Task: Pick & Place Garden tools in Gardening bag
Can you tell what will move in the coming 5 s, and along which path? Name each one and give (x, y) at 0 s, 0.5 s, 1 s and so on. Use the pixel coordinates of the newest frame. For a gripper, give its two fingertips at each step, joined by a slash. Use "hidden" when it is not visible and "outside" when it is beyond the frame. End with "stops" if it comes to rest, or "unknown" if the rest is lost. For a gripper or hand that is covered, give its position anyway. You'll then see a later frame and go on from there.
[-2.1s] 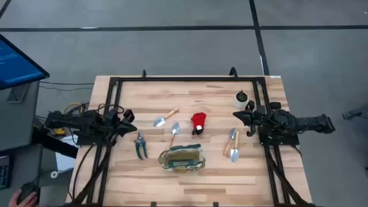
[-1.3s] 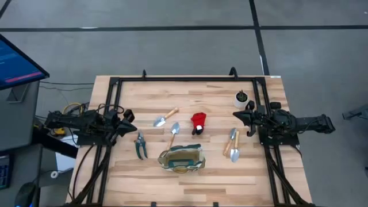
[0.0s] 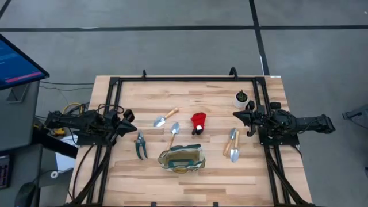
red and black gardening gloves: (198, 123) (198, 123) (198, 123) (198, 123) (198, 123) (198, 123) (198, 123) (199, 122) (198, 121) (188, 120) (181, 141)
robot's left gripper: (137, 129)/(137, 129) (136, 128)/(136, 128) (130, 116)/(130, 116) (129, 106)/(129, 106) (129, 107)/(129, 107) (130, 106)/(128, 108) (130, 107)/(128, 110) (130, 107)/(127, 110) (130, 106)/(128, 110) (135, 108)/(133, 111) (134, 107)/(132, 110)
robot's right gripper: (233, 113)/(233, 113) (233, 113)/(233, 113) (234, 112)/(234, 112) (238, 106)/(239, 103) (212, 106)/(216, 99) (201, 114)/(208, 109) (195, 125)/(204, 122) (198, 123)/(205, 121) (200, 118)/(201, 118) (190, 122)/(191, 120) (180, 145)/(179, 143)

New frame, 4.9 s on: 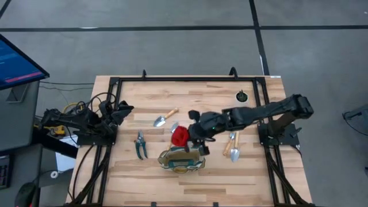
red and black gardening gloves: (182, 138) (179, 155) (179, 152) (181, 154) stops
robot's right gripper: (182, 141)/(181, 139) (181, 156)/(181, 154) (182, 152)/(182, 150) (185, 154)/(184, 152) (186, 160)/(184, 147) (184, 155)/(182, 141) (190, 137)/(191, 128) (222, 135)/(231, 129) (240, 138)/(251, 136) (240, 139)/(250, 139) (234, 137)/(244, 137)

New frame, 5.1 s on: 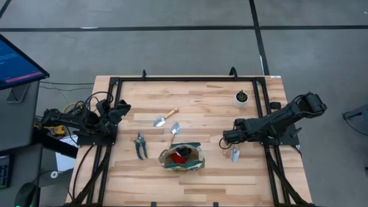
wide trowel with wooden handle: (235, 147) (235, 147) (236, 147) (226, 131) (211, 120) (200, 118) (188, 116) (182, 121) (177, 127) (173, 130) (170, 132)
robot's left gripper: (131, 106)/(129, 109) (131, 106)/(129, 109) (131, 106)/(129, 109) (131, 106)/(128, 109) (131, 106)/(128, 109) (143, 118)/(139, 122) (162, 102)/(159, 108) (169, 109)/(164, 115) (167, 108)/(162, 115) (163, 111)/(157, 117) (169, 115)/(163, 120)
robot's right gripper: (233, 138)/(243, 138) (234, 140)/(241, 140) (236, 141)/(238, 141) (226, 129)/(228, 128) (199, 108)/(200, 107) (184, 117)/(184, 115) (182, 115)/(183, 113) (176, 122)/(177, 120) (173, 127)/(173, 125) (169, 131)/(168, 130) (167, 129)/(166, 128)

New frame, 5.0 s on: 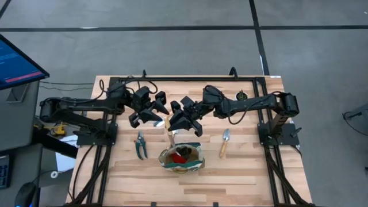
wide trowel with wooden handle: (170, 132) (170, 131) (170, 130) (170, 130) (171, 130) (171, 131) (168, 132) (163, 129) (161, 120) (165, 116) (166, 126)
robot's left gripper: (169, 115)/(163, 120) (170, 117)/(163, 122) (170, 116)/(164, 122) (173, 117)/(167, 122) (172, 118)/(168, 122) (172, 117)/(170, 119) (172, 119)/(170, 120) (165, 117)/(163, 118) (164, 108)/(162, 110) (168, 101)/(168, 103) (167, 119)/(167, 121)
robot's right gripper: (167, 129)/(166, 128) (167, 126)/(166, 124) (168, 127)/(166, 126) (168, 128)/(167, 126) (169, 130)/(167, 128) (169, 130)/(167, 127) (173, 133)/(167, 128) (176, 134)/(170, 130) (184, 131)/(182, 127) (201, 119)/(202, 116) (202, 128)/(203, 124)

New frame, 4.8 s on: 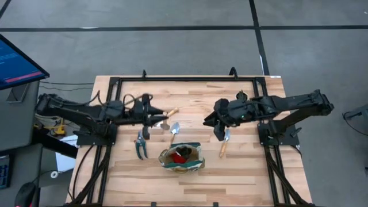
wide trowel with wooden handle: (165, 122) (168, 131) (169, 137) (170, 139) (171, 141) (171, 143) (171, 143) (170, 141) (169, 142) (171, 147) (171, 146)
robot's left gripper: (168, 113)/(168, 116) (168, 125)/(169, 127) (172, 126)/(172, 128) (169, 126)/(170, 127) (172, 129)/(172, 130) (173, 131)/(173, 133) (172, 131)/(173, 133) (172, 132)/(172, 134) (167, 132)/(168, 134) (171, 136)/(172, 138) (172, 134)/(172, 136)
robot's right gripper: (203, 123)/(204, 120) (200, 134)/(201, 131) (201, 138)/(202, 135) (201, 138)/(202, 135) (202, 138)/(203, 135) (202, 138)/(203, 135) (202, 135)/(203, 132) (201, 133)/(203, 130) (202, 133)/(204, 130) (202, 130)/(204, 127) (203, 128)/(205, 125)

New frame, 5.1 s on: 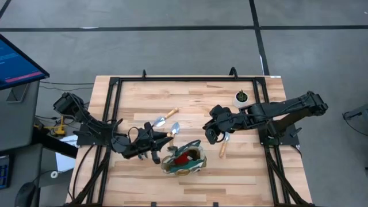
wide trowel with wooden handle: (171, 145) (176, 146) (178, 147) (178, 148) (178, 150) (177, 152) stops
robot's left gripper: (171, 134)/(172, 136) (175, 132)/(176, 134) (179, 135)/(180, 137) (179, 138)/(180, 139) (179, 139)/(180, 141) (180, 142)/(181, 144) (178, 142)/(179, 144) (178, 144)/(179, 146) (179, 146)/(180, 149) (178, 144)/(179, 148) (171, 133)/(174, 141)

